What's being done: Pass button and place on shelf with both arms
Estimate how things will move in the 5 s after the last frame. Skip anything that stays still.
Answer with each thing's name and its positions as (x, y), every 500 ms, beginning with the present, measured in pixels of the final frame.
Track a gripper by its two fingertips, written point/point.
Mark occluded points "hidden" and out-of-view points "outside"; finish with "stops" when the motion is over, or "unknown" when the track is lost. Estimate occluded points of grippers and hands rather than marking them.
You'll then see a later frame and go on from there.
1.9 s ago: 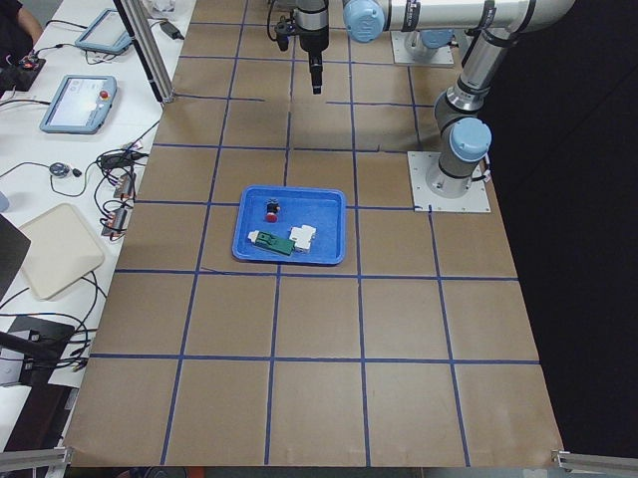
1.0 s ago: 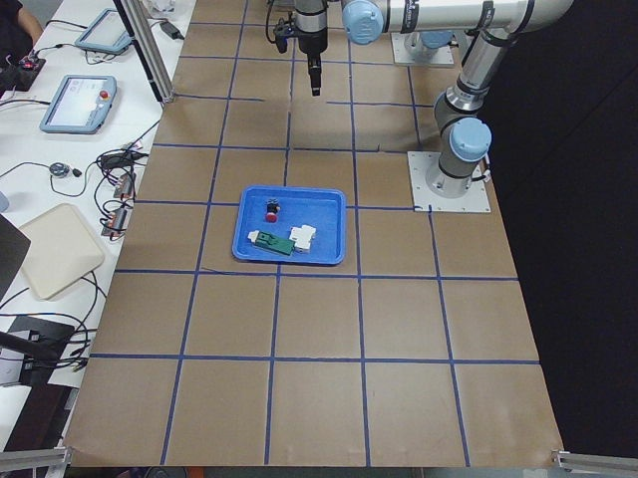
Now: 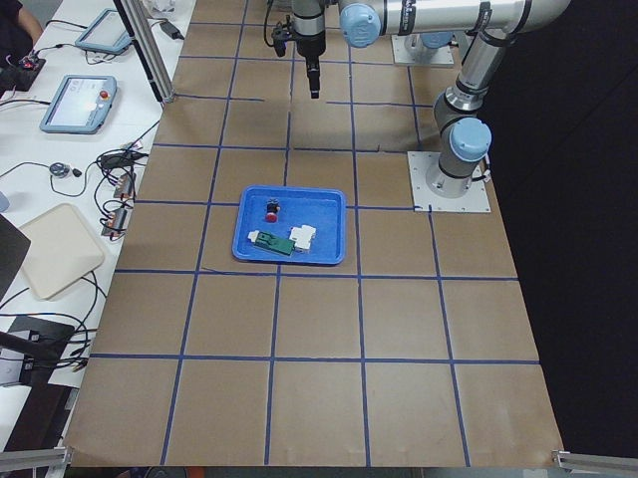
robot's left gripper: (316, 99)/(314, 80) (315, 101)/(313, 82) (315, 102)/(312, 83) (314, 105)/(311, 86) (314, 105)/(311, 86) (314, 105)/(311, 85) (313, 103)/(310, 83) (304, 135)/(291, 115) (299, 177)/(275, 161) (293, 199)/(264, 190) (283, 206)/(254, 201)

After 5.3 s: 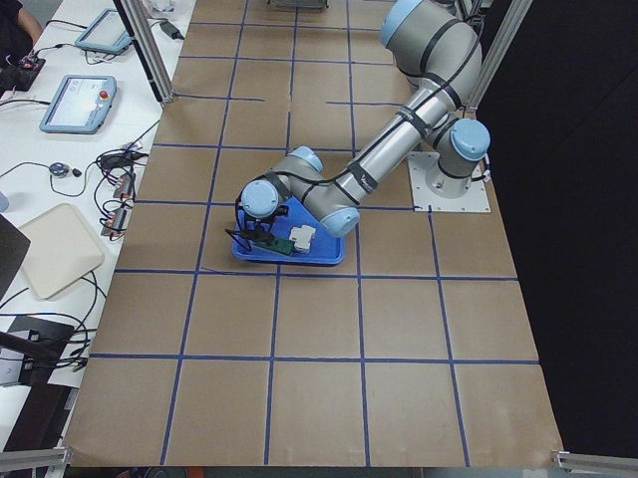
robot's left gripper: (279, 211)/(251, 207) (281, 215)/(253, 212) (283, 215)/(256, 213) (288, 214)/(261, 213) (288, 215)/(263, 214) (286, 216)/(266, 215) (282, 213)/(270, 213) (276, 190)/(264, 189) (276, 136)/(265, 133) (288, 81)/(276, 79) (293, 47)/(282, 45)

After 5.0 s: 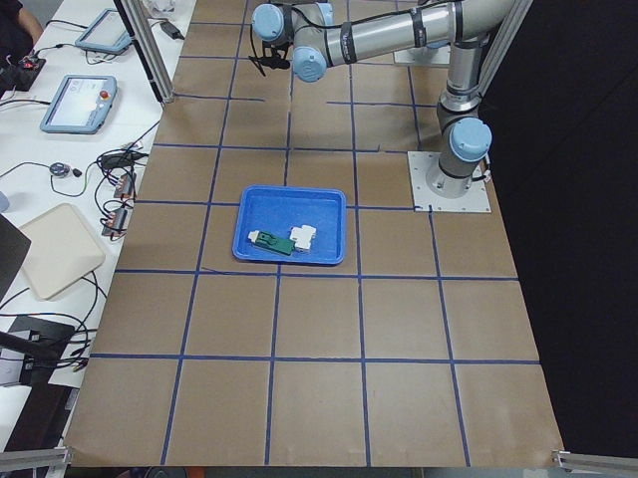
robot's left gripper: (294, 45)/(282, 43) (297, 38)/(286, 36) (296, 36)/(285, 34) (297, 34)/(286, 32) (297, 34)/(286, 32) (297, 33)/(286, 31) (297, 33)/(286, 31) (297, 33)/(286, 31) (297, 33)/(286, 31) (298, 32)/(286, 30) (301, 30)/(275, 27)
robot's right gripper: outside outside outside (326, 3)/(302, 1) (305, 11)/(279, 9) (308, 15)/(283, 15) (302, 17)/(276, 14) (305, 25)/(280, 23) (299, 30)/(283, 29) stops

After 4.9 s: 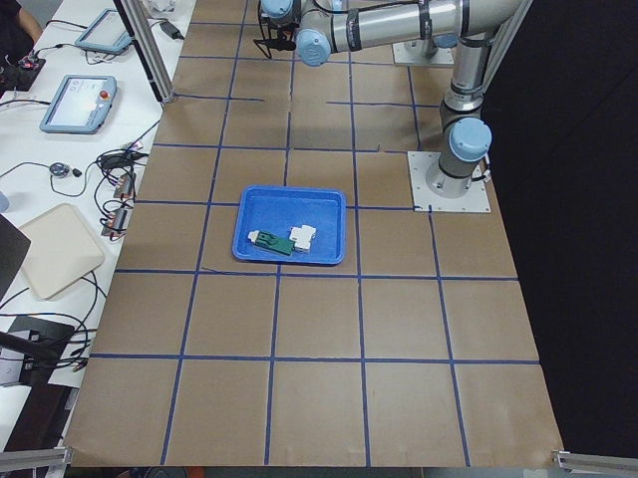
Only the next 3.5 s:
robot's left gripper: (301, 29)/(277, 27) (290, 57)/(264, 49) (287, 110)/(267, 94) (302, 105)/(289, 87) (314, 99)/(308, 80) (316, 93)/(315, 72) stops
robot's right gripper: (296, 29)/(285, 28) (287, 15)/(276, 14) outside outside outside outside outside outside

